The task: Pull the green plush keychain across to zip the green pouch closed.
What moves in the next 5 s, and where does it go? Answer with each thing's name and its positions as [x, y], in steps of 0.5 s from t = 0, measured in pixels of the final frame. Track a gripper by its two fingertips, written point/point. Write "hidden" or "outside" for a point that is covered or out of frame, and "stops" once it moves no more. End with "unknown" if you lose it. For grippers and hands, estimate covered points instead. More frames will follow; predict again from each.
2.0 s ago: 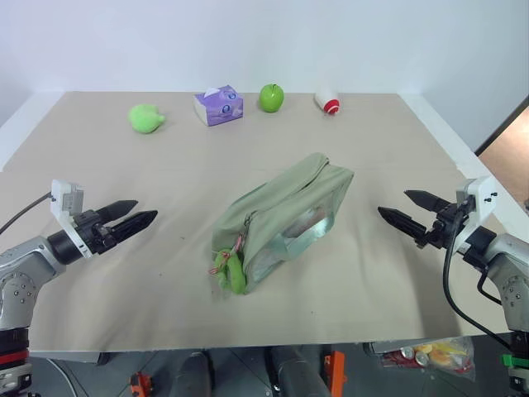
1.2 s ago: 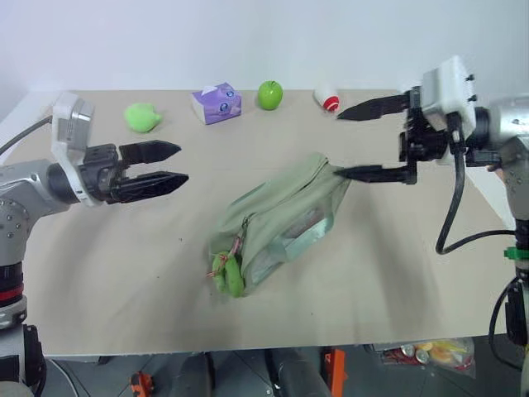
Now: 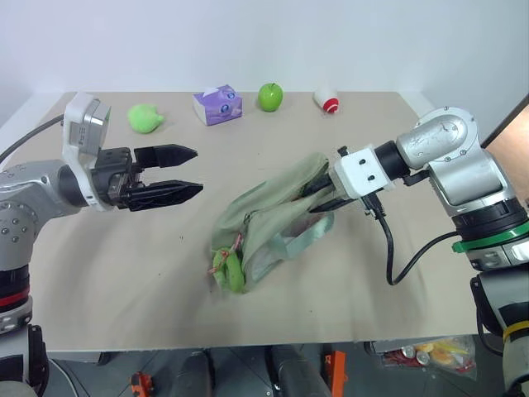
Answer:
green zip pouch with clear window: [276, 220] [267, 217] [276, 182] [263, 191] [249, 200] [244, 203] stops
green plush keychain: [229, 269] [221, 261] [198, 182] [185, 188] [171, 195] [165, 198] [163, 199] stops
left gripper: [198, 154]/[203, 186] [189, 153]/[197, 180] [187, 155]/[196, 179] [174, 151]/[185, 175] [161, 146]/[173, 170] [147, 147]/[157, 171] [129, 156]/[139, 175] [130, 157]/[139, 173] [131, 168]/[141, 183] [140, 199]/[152, 213] [155, 195]/[168, 209]
right gripper: [298, 197]/[308, 212] [298, 189]/[298, 200] [294, 170]/[293, 177] [282, 177]/[281, 193] [270, 183]/[269, 209] [273, 168]/[284, 211] [328, 179]/[329, 213] [312, 196]/[310, 232] [299, 215]/[297, 218] [299, 216]/[297, 220] [298, 219]/[296, 222]

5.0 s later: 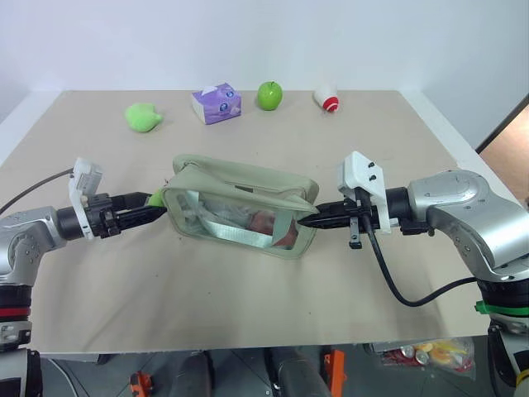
green zip pouch with clear window: [241, 206] [241, 206] [242, 204] [248, 200] [243, 204] [240, 204] [238, 203] [242, 201] [245, 199] [251, 202] [254, 203]
green plush keychain: [160, 199] [160, 193] [179, 122] [239, 138] [242, 164] [235, 177] [234, 177] [236, 174] [238, 170] [245, 175] [249, 178]
left gripper: [155, 195]/[168, 209] [159, 196]/[161, 198] [172, 120]/[175, 124] [229, 126]/[231, 136] [228, 131]/[232, 153] [184, 131]/[192, 168] [152, 164]/[160, 189] [165, 176]/[170, 190] [178, 187]/[181, 192] [186, 192]/[189, 195] [189, 194]/[192, 196]
right gripper: [298, 219]/[296, 222] [298, 219]/[296, 222] [298, 218]/[296, 222] [298, 217]/[296, 220] [297, 216]/[295, 219] [294, 216]/[291, 219] [293, 210]/[290, 215] [297, 194]/[293, 204] [301, 177]/[296, 194] [298, 158]/[294, 187] [285, 151]/[285, 187]

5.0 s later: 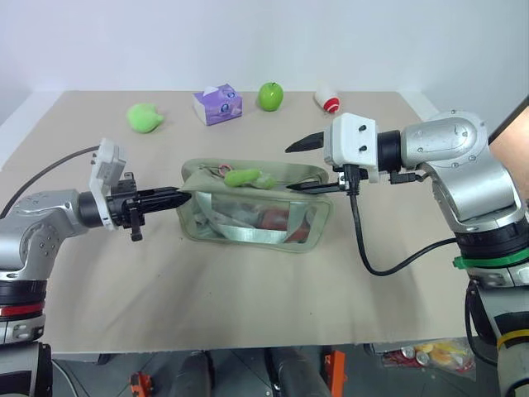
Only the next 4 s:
green plush keychain: [249, 178] [249, 178] [239, 173] [242, 166] [305, 141] [356, 166] [341, 225] [337, 236] [336, 229]
right gripper: [285, 151]/[285, 187] [265, 152]/[270, 188] [248, 157]/[255, 184] [256, 156]/[258, 167] [323, 125]/[324, 136] [370, 151]/[371, 157] [348, 219]/[349, 223] [344, 232]/[345, 236] [348, 197]/[349, 225]

